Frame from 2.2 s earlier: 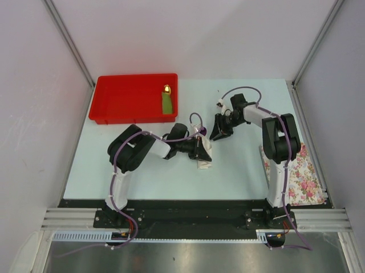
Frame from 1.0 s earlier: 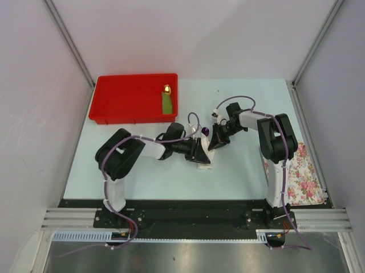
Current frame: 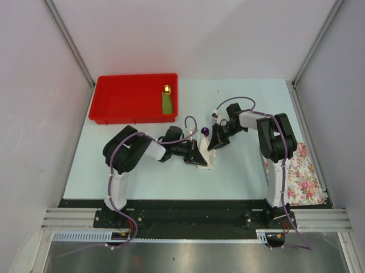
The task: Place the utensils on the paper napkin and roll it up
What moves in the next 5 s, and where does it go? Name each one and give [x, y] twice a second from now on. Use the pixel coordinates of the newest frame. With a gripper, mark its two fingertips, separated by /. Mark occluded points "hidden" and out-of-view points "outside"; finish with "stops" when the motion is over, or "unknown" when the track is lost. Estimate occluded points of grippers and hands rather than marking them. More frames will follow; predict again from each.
white paper napkin: [206, 153] [207, 153] [208, 153] [208, 153] [208, 153] [208, 153] [207, 152] [204, 146] [205, 141] [203, 136] [200, 139]
purple utensils: [205, 146] [204, 146] [204, 146] [204, 146] [204, 146] [204, 146] [202, 145] [201, 139] [200, 131] [197, 123] [193, 126]
robot's left gripper: [207, 164]/[207, 164] [207, 164]/[207, 164] [207, 164]/[207, 164] [206, 165]/[206, 165] [206, 165]/[206, 165] [206, 164]/[206, 164] [197, 155]/[201, 154] [184, 147]/[191, 148] [179, 136]/[186, 141] [173, 119]/[180, 134] [185, 122]/[187, 136]
robot's right gripper: [208, 150]/[208, 150] [205, 137]/[207, 138] [205, 138]/[205, 138] [204, 138]/[206, 140] [206, 143]/[211, 145] [207, 147]/[207, 147] [205, 145]/[205, 145] [203, 139]/[203, 139] [201, 129]/[201, 129] [197, 124]/[197, 124] [194, 127]/[194, 127]

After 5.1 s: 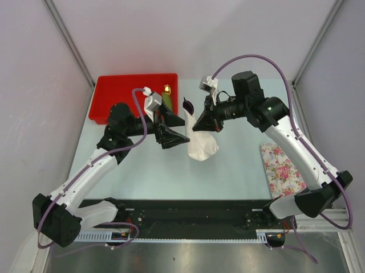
white paper napkin: [200, 139] [200, 140] [199, 139] [198, 138] [195, 138] [192, 136] [191, 136] [189, 134] [187, 129] [185, 118] [183, 116]
purple utensils: [193, 126] [192, 126] [192, 126] [191, 126] [189, 126] [187, 125] [186, 126] [186, 124] [186, 121] [179, 110] [179, 108]
robot's left gripper: [188, 124]/[190, 139] [193, 125]/[193, 136] [194, 129]/[195, 136] [195, 133]/[195, 133] [191, 131]/[191, 131] [190, 131]/[190, 131] [191, 133]/[191, 133] [194, 137]/[194, 137] [191, 125]/[191, 125] [184, 114]/[184, 114] [184, 112]/[184, 112]
robot's right gripper: [193, 128]/[193, 128] [193, 128]/[193, 128] [192, 127]/[192, 127] [192, 127]/[192, 127] [200, 141]/[205, 126] [207, 149]/[208, 145] [204, 141]/[204, 141] [190, 145]/[190, 145] [195, 133]/[195, 133] [210, 104]/[219, 99] [186, 124]/[193, 116]

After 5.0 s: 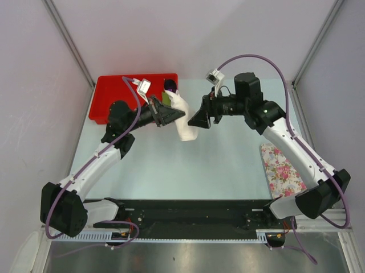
white paper napkin: [183, 117] [181, 116] [181, 116] [181, 113] [182, 102] [179, 101] [179, 101] [179, 100] [179, 101] [177, 101] [168, 96]
purple utensils: [179, 108] [179, 107] [179, 107] [179, 103] [182, 94] [179, 93] [179, 93] [179, 92] [179, 93] [177, 93] [168, 90]
robot's left gripper: [184, 112]/[184, 112] [185, 112]/[185, 112] [186, 112]/[186, 112] [178, 106]/[180, 110] [172, 105]/[174, 107] [179, 106]/[179, 106] [181, 107]/[180, 106] [180, 106]/[180, 106] [180, 105]/[181, 105] [178, 105]/[178, 105] [168, 90]/[168, 90]
robot's right gripper: [188, 123]/[195, 115] [181, 126]/[185, 120] [180, 129]/[181, 127] [181, 125]/[181, 125] [181, 115]/[181, 115] [177, 115]/[177, 115] [177, 115]/[177, 115] [176, 114]/[177, 114] [176, 115]/[176, 115] [176, 116]/[179, 114] [189, 110]/[197, 108]

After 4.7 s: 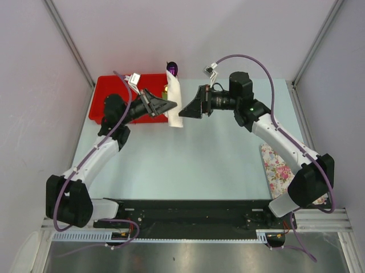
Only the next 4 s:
white paper napkin: [174, 100] [165, 94] [157, 91] [155, 97] [157, 101] stops
purple utensils: [174, 93] [165, 88] [157, 86] [155, 93] [157, 97] stops
robot's left gripper: [176, 103]/[176, 103] [162, 87]/[162, 87] [157, 94]/[157, 94] [156, 103]/[156, 103] [158, 106]/[158, 105] [156, 108]/[158, 106] [147, 107]/[156, 102] [126, 67]/[142, 66] [130, 91]/[146, 93]
robot's right gripper: [180, 113]/[186, 110] [192, 112]/[200, 109] [193, 118]/[201, 116] [192, 120]/[200, 119] [192, 121]/[200, 120] [192, 122]/[200, 121] [192, 122]/[200, 122] [214, 107]/[225, 106] [246, 120]/[260, 123]

